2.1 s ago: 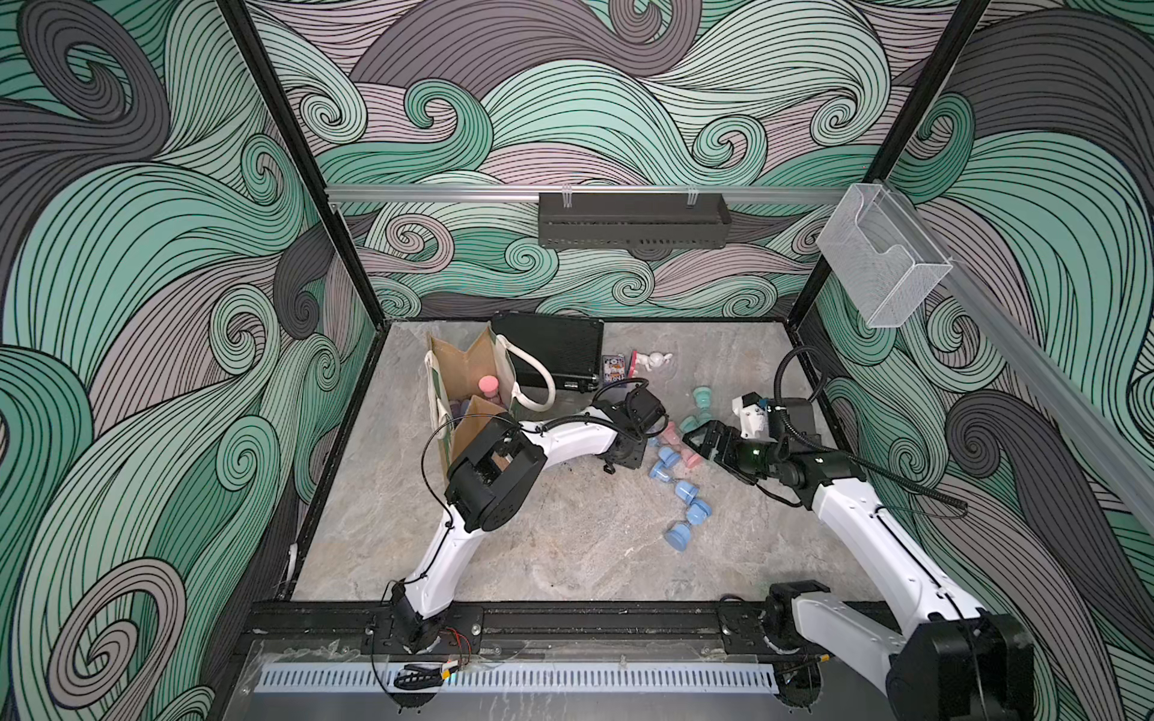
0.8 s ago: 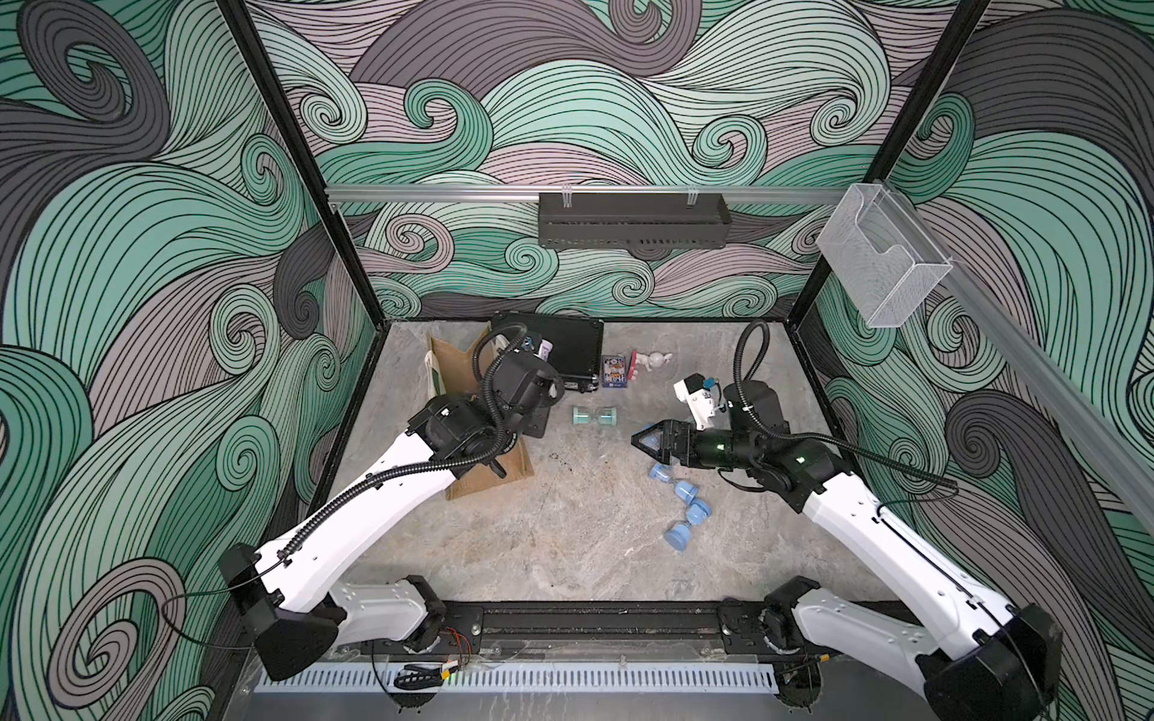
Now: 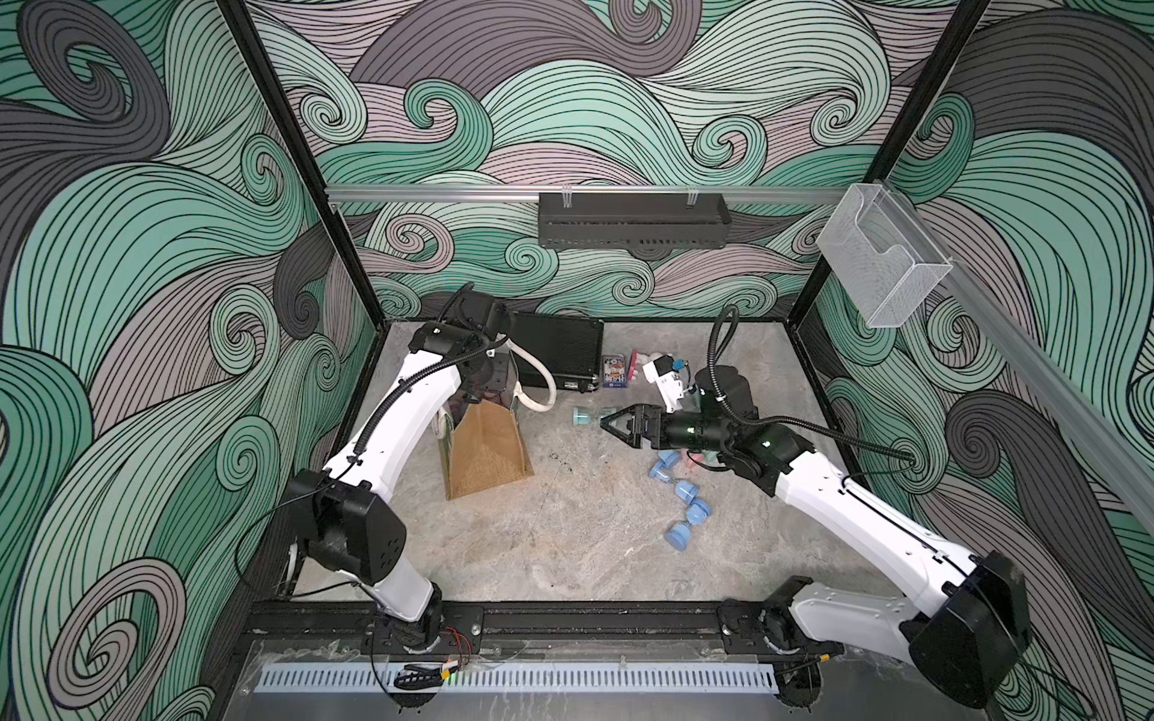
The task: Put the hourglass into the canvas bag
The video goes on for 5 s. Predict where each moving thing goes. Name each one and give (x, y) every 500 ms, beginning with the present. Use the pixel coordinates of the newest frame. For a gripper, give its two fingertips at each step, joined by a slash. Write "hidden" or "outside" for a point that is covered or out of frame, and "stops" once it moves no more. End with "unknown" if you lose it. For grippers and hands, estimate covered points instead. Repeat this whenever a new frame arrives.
robot's left gripper: (476, 378)/(495, 379) (467, 394)/(485, 395) (465, 407)/(484, 409) (458, 402)/(484, 405) (451, 389)/(483, 391) (487, 371)/(521, 375) (578, 409)/(610, 418) (631, 462)/(659, 477) (657, 519)/(679, 544) (663, 519)/(683, 544) (667, 520)/(682, 539)
robot's right gripper: (601, 424)/(626, 426) (599, 424)/(625, 427) (599, 425)/(625, 428) (602, 416)/(629, 420) (619, 401)/(646, 408) (655, 410)/(686, 420) (677, 451)/(715, 464) (700, 481)/(743, 500) (716, 509)/(762, 532) stops

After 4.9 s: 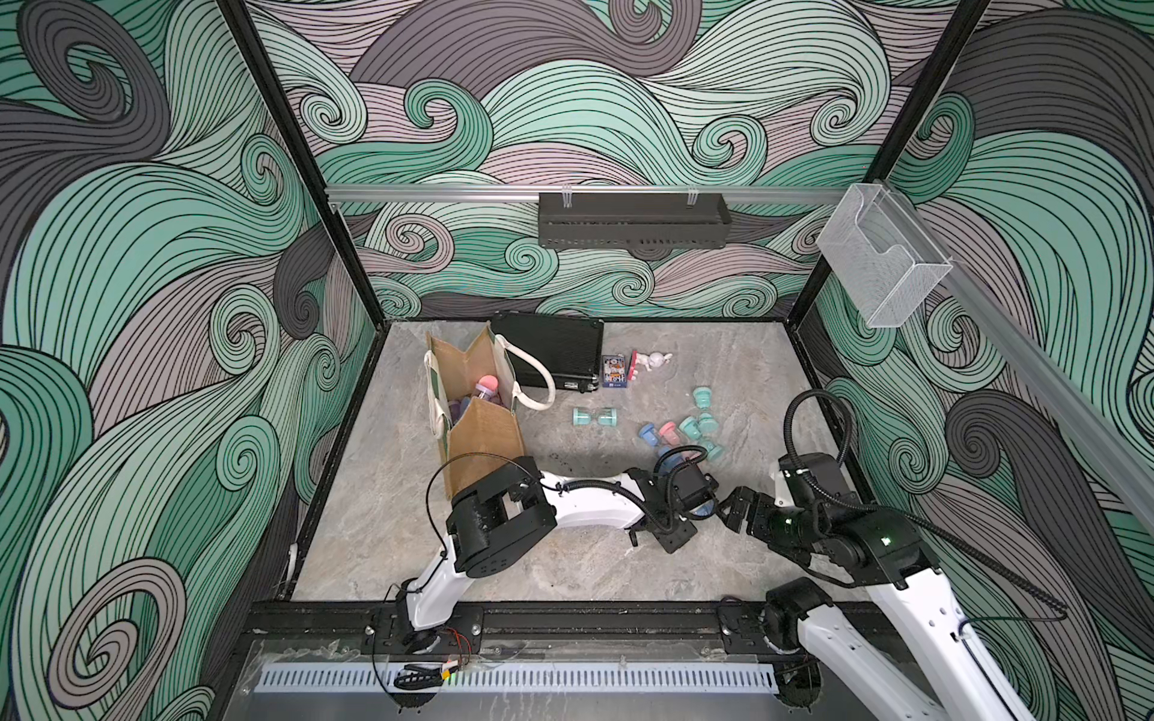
blue hourglass: (692, 519) (681, 510) (674, 505) hidden hidden hidden hidden (462, 404) hidden (463, 402) (463, 402)
robot's left gripper: (667, 519)/(683, 540) (661, 518)/(674, 536) (638, 481)/(655, 499) (549, 398)/(572, 408) (462, 374)/(487, 375) (461, 381)/(482, 379) (461, 392)/(480, 388) (454, 377)/(480, 371) (478, 364)/(509, 358) (563, 411)/(594, 411) (614, 450)/(644, 444)
robot's right gripper: (718, 511)/(765, 535) (718, 504)/(764, 527) (707, 470)/(750, 487) (648, 446)/(685, 451) (590, 435)/(622, 432) (580, 432)/(612, 429) (576, 435)/(608, 433) (581, 434)/(613, 433) (620, 441)/(657, 442) (669, 466)/(712, 474) (698, 474)/(744, 489)

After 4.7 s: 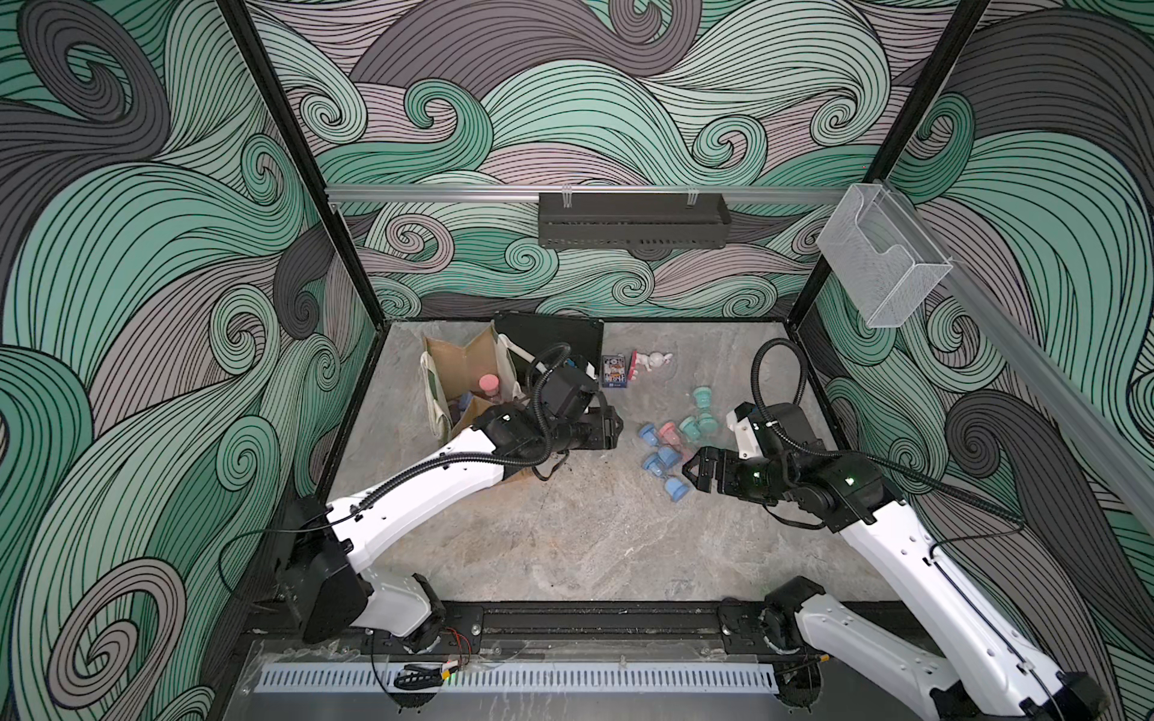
blue hourglass: (664, 476) (664, 476) (664, 476) (664, 477) (664, 478) (661, 475) (656, 467) hidden hidden hidden (488, 388)
robot's left gripper: (590, 426)/(621, 425) (627, 458)/(656, 449) (642, 469)/(666, 456) (645, 473)/(666, 458) (648, 475)/(665, 464) (646, 471)/(660, 462) (637, 449)/(651, 441) (606, 407)/(624, 402) (546, 366)/(566, 364) (485, 343)/(505, 342) (481, 363)/(498, 362)
robot's right gripper: (684, 471)/(729, 481) (702, 472)/(748, 488) (700, 469)/(743, 486) (698, 468)/(740, 485) (696, 469)/(737, 486) (696, 468)/(737, 486) (696, 461)/(736, 478) (674, 452)/(713, 463) (632, 441)/(668, 445) (585, 435)/(620, 433) (569, 432)/(603, 431)

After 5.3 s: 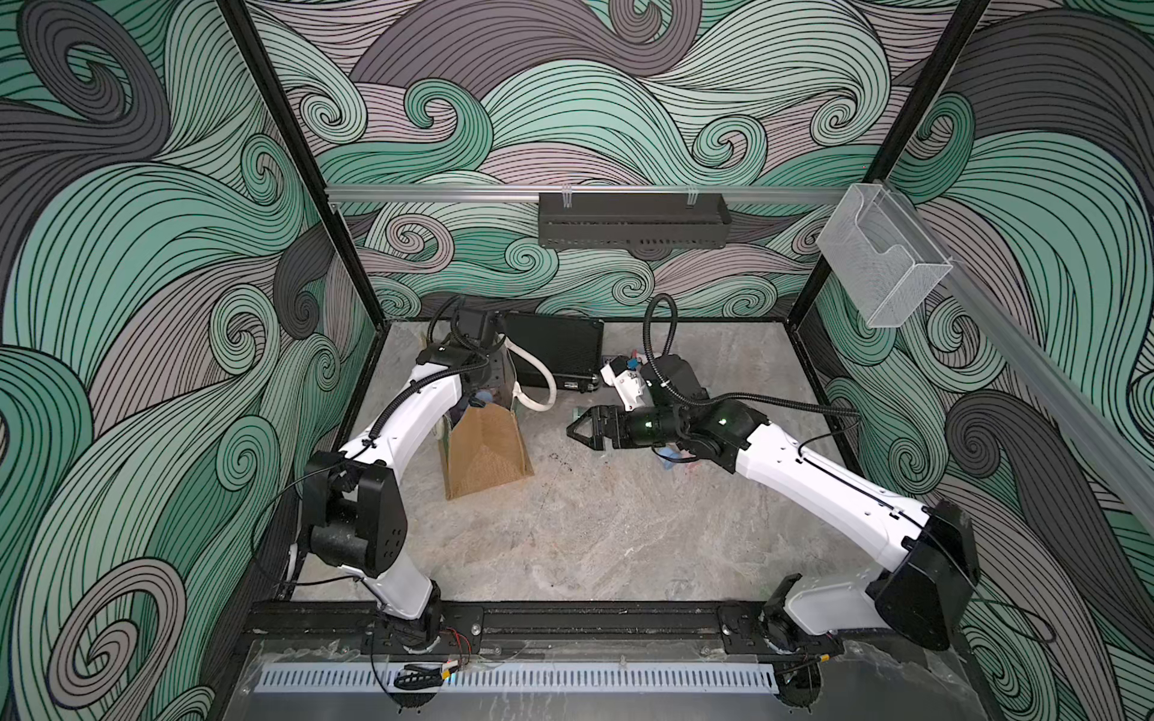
robot's left gripper: (476, 375)/(492, 373) (479, 385)/(495, 382) (466, 371)/(493, 367) (483, 352)/(514, 351) (557, 374)/(583, 389) (596, 389)/(613, 410) (605, 397)/(618, 419) (608, 406)/(618, 425) stops
robot's right gripper: (568, 431)/(602, 431) (579, 420)/(611, 423) (586, 417)/(618, 419) (613, 417)/(645, 419) (646, 449)/(679, 454) (662, 452)/(695, 461) (658, 449)/(689, 461) stops

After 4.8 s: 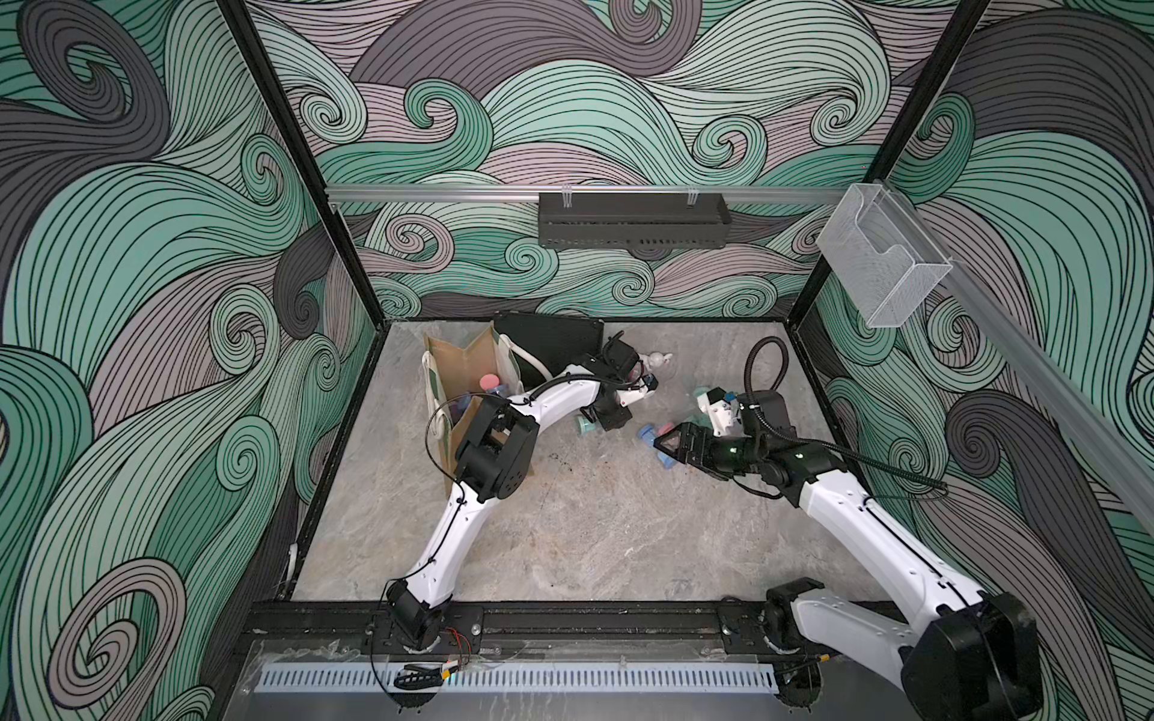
teal hourglass: (599, 420) (600, 420) (592, 408) (577, 387) hidden (475, 386) (471, 393) hidden hidden hidden hidden
robot's left gripper: (614, 412)/(622, 427) (615, 414)/(622, 428) (614, 410)/(623, 424) (594, 353)/(609, 366) (503, 338)/(526, 342) (465, 350)/(485, 347) (463, 376)/(481, 370) (458, 379)/(483, 371) (457, 364)/(489, 354) (520, 360)/(553, 351) (585, 403)/(615, 392)
robot's right gripper: (655, 443)/(684, 457) (655, 443)/(684, 457) (657, 438)/(687, 451) (651, 436)/(679, 442) (609, 455)/(637, 450) (586, 450)/(612, 442) (578, 447)/(603, 440) (578, 447)/(604, 440) (597, 443)/(624, 437) (645, 446)/(680, 448) (671, 472)/(711, 479)

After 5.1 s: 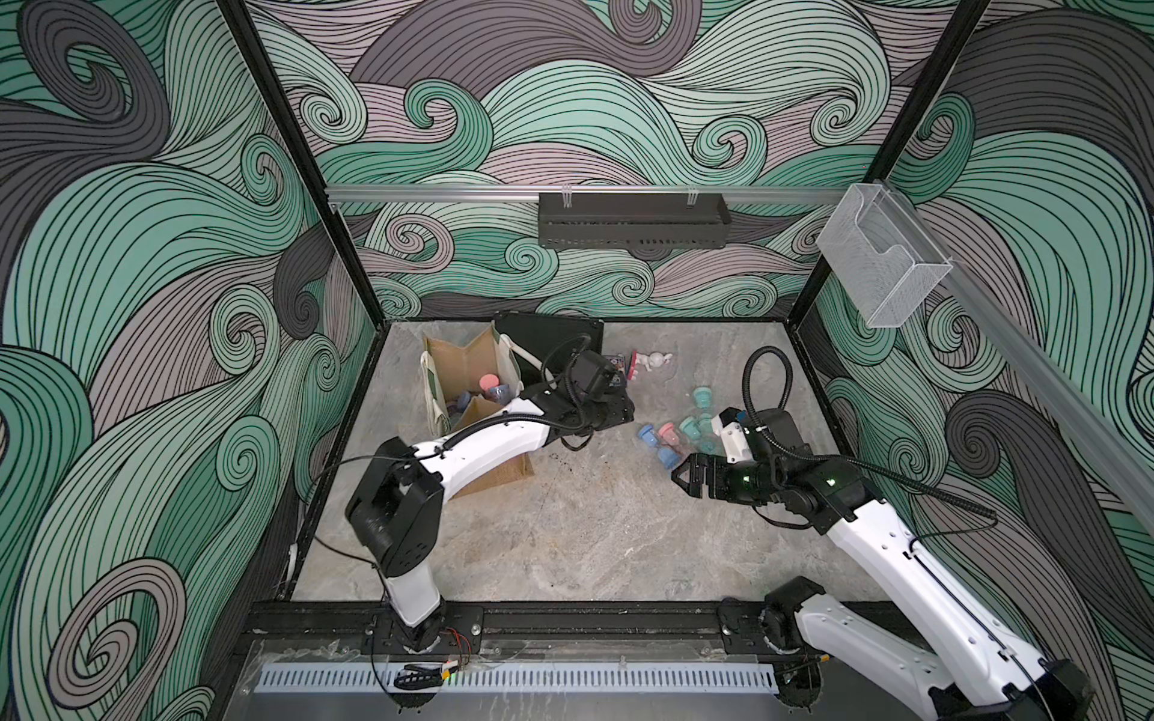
blue hourglass: (658, 445) (658, 445) (658, 445) (657, 445) (651, 444) (635, 409) (584, 379) (499, 377) (488, 389) stops
robot's left gripper: (602, 417)/(632, 407) (631, 432)/(655, 420) (636, 441)/(657, 428) (640, 442)/(657, 431) (634, 439)/(649, 430) (620, 389)/(638, 383) (563, 338)/(585, 338) (475, 335)/(498, 334) (466, 365)/(486, 362) (467, 376)/(484, 371) (458, 365)/(488, 357)
robot's right gripper: (673, 476)/(714, 483) (680, 474)/(722, 482) (684, 468)/(727, 477) (683, 467)/(725, 476) (682, 465)/(723, 474) (680, 448)/(718, 456) (637, 455)/(672, 450) (594, 449)/(624, 438) (584, 441)/(613, 431) (582, 441)/(611, 432) (594, 433)/(623, 426)

